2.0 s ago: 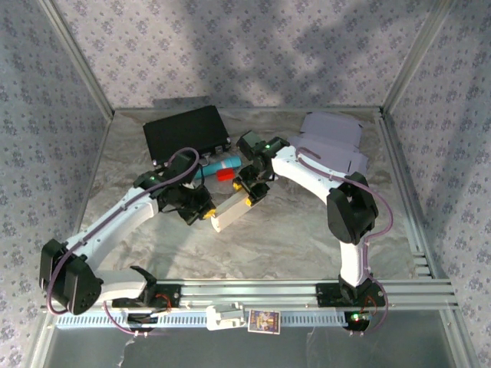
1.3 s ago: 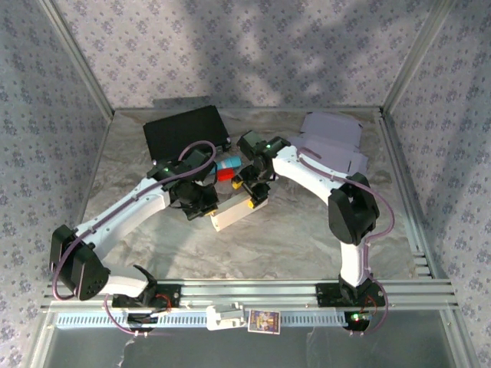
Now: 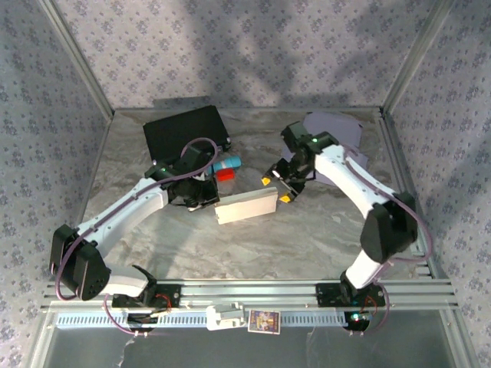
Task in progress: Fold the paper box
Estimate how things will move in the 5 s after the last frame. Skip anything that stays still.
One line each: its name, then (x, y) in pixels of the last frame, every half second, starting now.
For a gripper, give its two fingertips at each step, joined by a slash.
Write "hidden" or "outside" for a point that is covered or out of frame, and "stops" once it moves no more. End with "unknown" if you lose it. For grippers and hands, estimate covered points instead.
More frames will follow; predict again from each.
robot's left gripper: (215, 202)/(216, 202) (216, 201)/(216, 201) (216, 200)/(216, 200) (215, 201)/(216, 201) (211, 203)/(215, 202) (210, 202)/(214, 201) (207, 204)/(213, 202) (208, 204)/(212, 202) (207, 204)/(211, 202) stops
robot's right gripper: (266, 185)/(280, 198) (283, 186)/(291, 190) (278, 190)/(283, 193) (276, 192)/(282, 194) (275, 190)/(283, 193) (271, 189)/(278, 193) (270, 189)/(277, 192) (269, 188)/(276, 191) (267, 187)/(274, 190) stops

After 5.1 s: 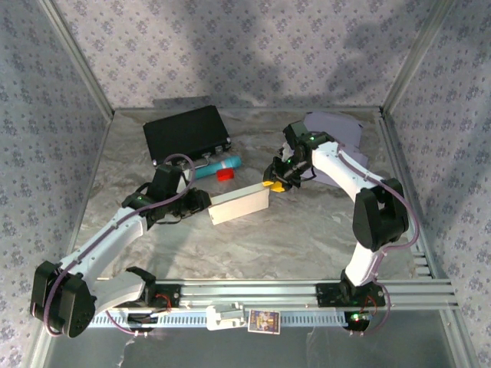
white folded paper box: (239, 203) (238, 203) (238, 203) (238, 204) (239, 205) (241, 212) (242, 220) (220, 216) (180, 204) (163, 198) (163, 198)
robot's left gripper: (204, 206)/(209, 204) (206, 206)/(209, 204) (207, 205)/(207, 205) (206, 205)/(208, 204) (200, 213)/(209, 207) (206, 225)/(213, 220) (196, 240)/(204, 234) (191, 217)/(199, 209) (177, 216)/(184, 208) (201, 188)/(209, 182) (243, 168)/(251, 163)
robot's right gripper: (265, 185)/(272, 189) (265, 185)/(271, 188) (264, 184)/(271, 188) (265, 179)/(277, 188) (255, 177)/(268, 196) (269, 194)/(282, 211) (273, 203)/(286, 215) (245, 213)/(257, 218) (192, 198)/(201, 205) (274, 153)/(284, 163) (316, 162)/(326, 169)

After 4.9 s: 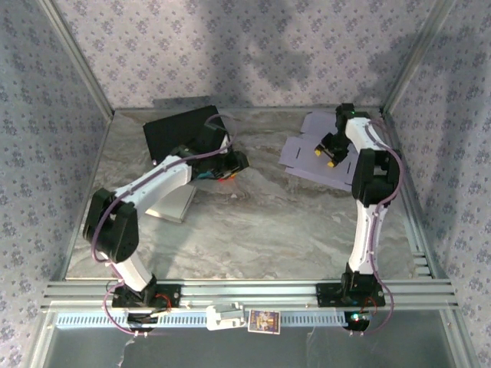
lavender cardboard box blank: (325, 151) (300, 181) (296, 185) (293, 188) (293, 188) (293, 189) (293, 189) (293, 190) (289, 195) (287, 198) (286, 200)
robot's left gripper: (239, 170)/(247, 166) (239, 178)/(248, 173) (231, 181)/(241, 177) (248, 187)/(256, 185) (250, 191)/(258, 190) (250, 193)/(258, 192) (251, 193)/(258, 192) (250, 194)/(257, 193) (245, 189)/(257, 185) (241, 215)/(251, 208) (238, 213)/(249, 207)
robot's right gripper: (319, 155)/(328, 163) (290, 190)/(301, 197) (309, 174)/(320, 182) (343, 184)/(352, 195) (330, 188)/(338, 198) (327, 197)/(335, 207) (332, 191)/(341, 200) (324, 186)/(333, 194) (322, 198)/(331, 207) (313, 201)/(320, 211) (322, 208)/(331, 217)

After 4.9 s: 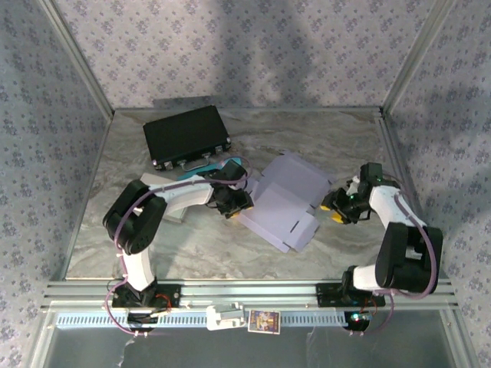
lavender cardboard box blank: (285, 200) (286, 199) (285, 196) (285, 194) (286, 190) (297, 177) (307, 165) (314, 158) stops
robot's left gripper: (238, 214)/(249, 208) (238, 211)/(249, 207) (238, 211)/(249, 206) (237, 210)/(248, 206) (235, 199)/(247, 194) (230, 182)/(243, 190) (246, 177)/(257, 187) (243, 168)/(254, 177) (245, 169)/(255, 178) (245, 178)/(255, 188) (251, 176)/(260, 186)
robot's right gripper: (322, 208)/(331, 216) (312, 216)/(322, 224) (309, 216)/(316, 224) (310, 211)/(314, 216) (313, 199)/(313, 199) (323, 151)/(323, 152) (328, 142)/(328, 142) (332, 134)/(332, 135) stops

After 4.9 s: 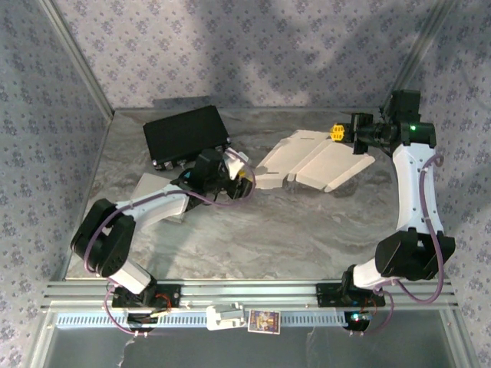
lavender cardboard box blank: (313, 159) (307, 162) (300, 164) (290, 170) (284, 180) (278, 188) (278, 194) (277, 205) (275, 204) (275, 204) (279, 206)
robot's left gripper: (245, 174)/(255, 183) (252, 174)/(260, 181) (257, 178)/(258, 178) (240, 180)/(241, 181) (239, 179)/(240, 180) (239, 180)/(240, 180) (232, 168)/(246, 171) (239, 166)/(250, 161) (243, 171)/(254, 165) (244, 172)/(254, 166) (217, 171)/(229, 164)
robot's right gripper: (332, 133)/(332, 133) (331, 132)/(331, 133) (334, 129)/(333, 140) (321, 117)/(326, 137) (272, 143)/(281, 157) (272, 147)/(274, 150) (278, 156)/(278, 157) (280, 163)/(280, 163) stops

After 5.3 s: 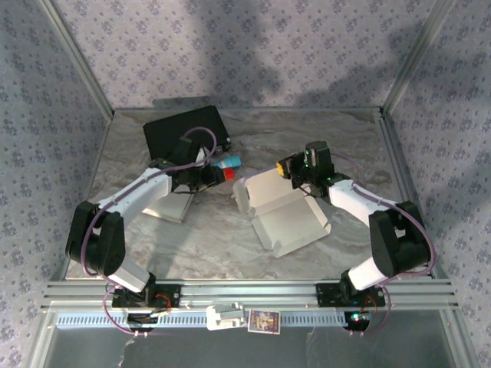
lavender cardboard box blank: (281, 208) (277, 201) (274, 195) stops
robot's left gripper: (214, 184)/(223, 180) (223, 193)/(231, 193) (208, 193)/(216, 194) (209, 202)/(218, 203) (219, 209)/(227, 213) (228, 210)/(235, 215) (231, 203)/(238, 208) (234, 202)/(241, 207) (235, 199)/(242, 202) (236, 196)/(242, 197) (237, 191)/(239, 191)
robot's right gripper: (278, 164)/(279, 165) (272, 161)/(272, 161) (263, 160)/(263, 160) (265, 167)/(265, 167) (265, 167)/(265, 167) (264, 167)/(264, 167) (263, 166)/(263, 167) (262, 165)/(262, 166) (262, 165)/(262, 166) (264, 164)/(264, 165) (267, 163)/(267, 163)

